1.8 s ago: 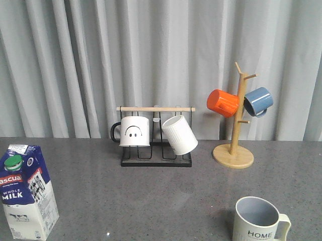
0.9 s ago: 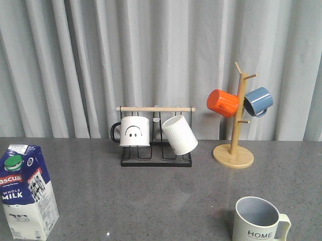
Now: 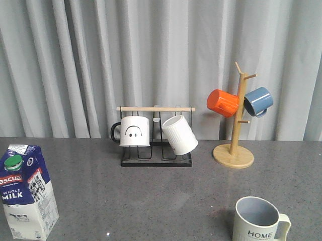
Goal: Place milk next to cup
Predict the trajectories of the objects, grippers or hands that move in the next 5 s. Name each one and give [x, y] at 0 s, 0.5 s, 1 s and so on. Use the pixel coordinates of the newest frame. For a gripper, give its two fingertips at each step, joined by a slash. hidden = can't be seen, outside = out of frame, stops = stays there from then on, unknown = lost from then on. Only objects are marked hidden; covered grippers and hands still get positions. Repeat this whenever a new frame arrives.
white HOME mug: [259, 225] [259, 225] [259, 225] [259, 225] [259, 225] [259, 225] [259, 225] [260, 224] [268, 218] [224, 225] [190, 231]
robot's right gripper: outside outside outside outside [317, 239]/outside outside outside outside [286, 233]/[294, 233] [240, 214]/[241, 214] [209, 235]/[210, 235]

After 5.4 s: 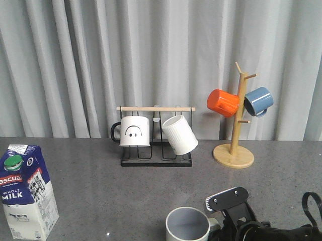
robot's left gripper: outside outside outside outside outside outside outside outside/[6, 145] outside/[15, 157] outside/[25, 163] [8, 177]/[34, 177]
robot's right gripper: outside/[214, 239] outside/[222, 240] outside outside outside outside outside outside outside stops

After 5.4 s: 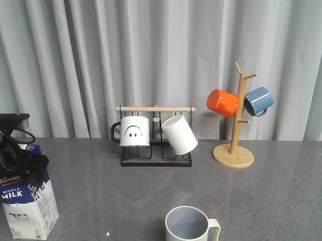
blue and white milk carton: [28, 193] [30, 186] [53, 153] [109, 138] [130, 166] [137, 186] [136, 195] [136, 195] [137, 195] [139, 195] [141, 195]
robot's left gripper: [12, 185]/[37, 185] [16, 185]/[34, 185] [39, 127]/[55, 125] [97, 131]/[112, 131] [129, 160]/[144, 161] [128, 184]/[144, 186] [128, 185]/[143, 188] [128, 185]/[143, 188] [129, 185]/[147, 188] [127, 181]/[148, 184] [115, 154]/[138, 156]

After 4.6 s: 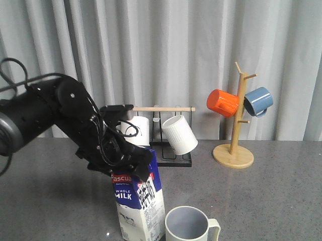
robot's left gripper: [124, 176]/[145, 178] [111, 144]/[134, 146] [56, 77]/[59, 77] outside outside outside outside outside stops

